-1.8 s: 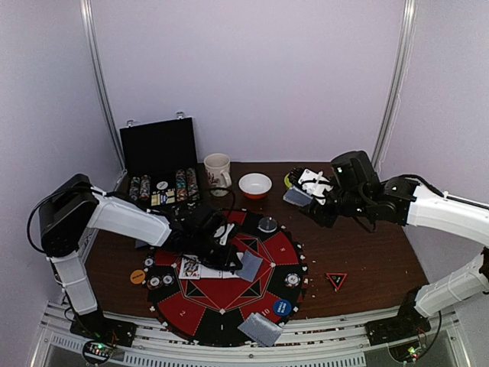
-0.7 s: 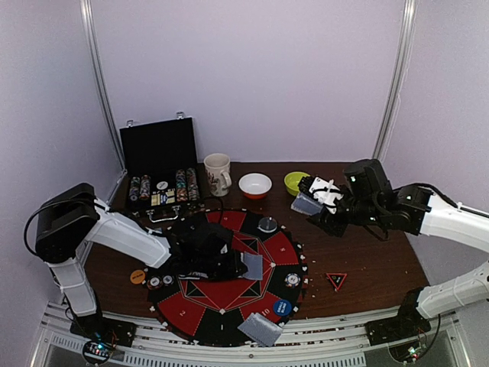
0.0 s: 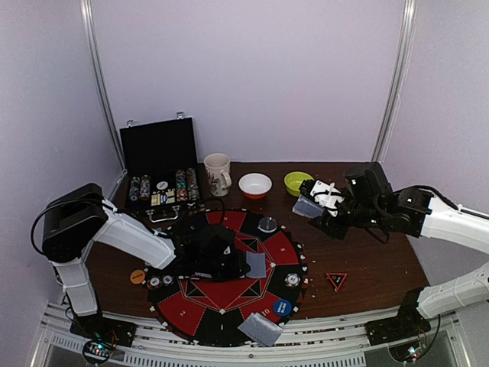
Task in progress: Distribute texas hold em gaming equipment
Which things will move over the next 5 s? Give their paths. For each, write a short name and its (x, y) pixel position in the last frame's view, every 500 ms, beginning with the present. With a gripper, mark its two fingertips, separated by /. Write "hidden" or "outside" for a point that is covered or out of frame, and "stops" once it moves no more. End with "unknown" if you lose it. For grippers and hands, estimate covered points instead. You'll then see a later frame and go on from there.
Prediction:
blue-backed playing card: (308, 206) (308, 206) (299, 218) (284, 225) (275, 226) (271, 224) (267, 222) (266, 222) (260, 213) (247, 204) (257, 229)
deck of blue-backed cards: (308, 207) (308, 207) (299, 218) (285, 226) (277, 228) (277, 227) (277, 227) (277, 227) (283, 223) (295, 214) (307, 208)
left gripper: (251, 268)/(249, 271) (254, 262)/(248, 270) (265, 215)/(258, 226) (273, 209)/(266, 220) (271, 215)/(265, 226) (264, 213)/(259, 222) (257, 211)/(252, 219) (258, 214)/(255, 219) (252, 209)/(249, 212) (235, 201)/(233, 203) (249, 221)/(247, 224)
right gripper: (303, 195)/(308, 222) (303, 195)/(308, 222) (293, 208)/(299, 232) (278, 215)/(286, 237) (269, 216)/(279, 239) (268, 216)/(279, 239) (267, 216)/(280, 239) (268, 216)/(281, 238) (275, 212)/(286, 234) (288, 203)/(297, 227) (302, 197)/(308, 221)

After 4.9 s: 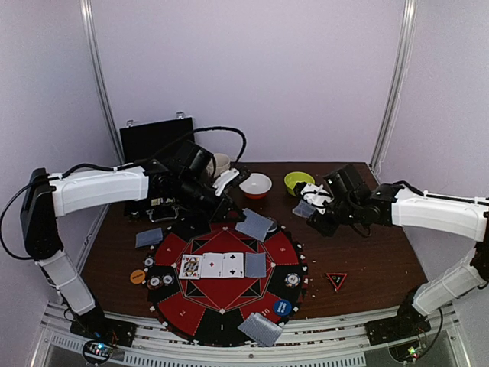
blue-backed playing card: (254, 224) (268, 255) (272, 263) (273, 262) stops
deck of blue-backed cards: (306, 209) (312, 203) (315, 202) (315, 203) (315, 204) (317, 205) (319, 205) (328, 201) stops
left gripper: (246, 216)/(244, 219) (265, 247)/(262, 249) (271, 254)/(268, 256) (273, 252)/(270, 254) (276, 251)/(273, 252) (278, 251)/(275, 252) (281, 253)/(272, 254) (287, 259)/(277, 260) (287, 261)/(277, 261) (284, 260)/(274, 261) (280, 255)/(271, 256)
right gripper: (301, 198)/(307, 222) (308, 193)/(313, 218) (311, 192)/(316, 217) (312, 192)/(316, 218) (312, 194)/(317, 220) (314, 195)/(318, 221) (316, 195)/(320, 219) (324, 191)/(328, 215) stops

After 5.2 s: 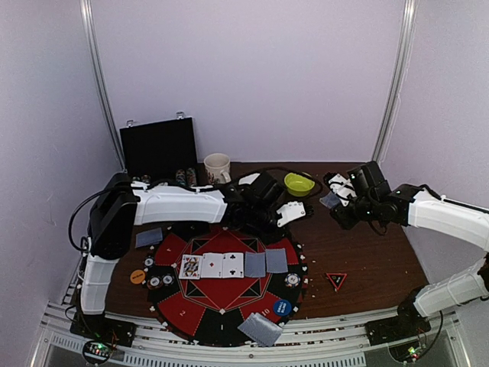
deck of blue-backed cards: (332, 200) (332, 199) (332, 199) (332, 199) (329, 202) (325, 208) (319, 220) (321, 225) stops
left gripper: (277, 242)/(267, 244) (273, 251)/(264, 253) (271, 254)/(261, 255) (270, 256)/(260, 258) (267, 243)/(256, 244) (257, 225)/(245, 227) (215, 197)/(205, 203) (199, 190)/(190, 197) (174, 188)/(166, 195) (127, 193)/(123, 201) (126, 208)/(122, 216)
right gripper: (328, 190)/(331, 213) (329, 189)/(331, 212) (329, 189)/(330, 212) (329, 189)/(330, 212) (326, 192)/(328, 215) (322, 198)/(323, 219) (314, 211)/(314, 226) (314, 217)/(312, 227) (319, 208)/(321, 221) (348, 174)/(354, 195) (372, 190)/(371, 210)

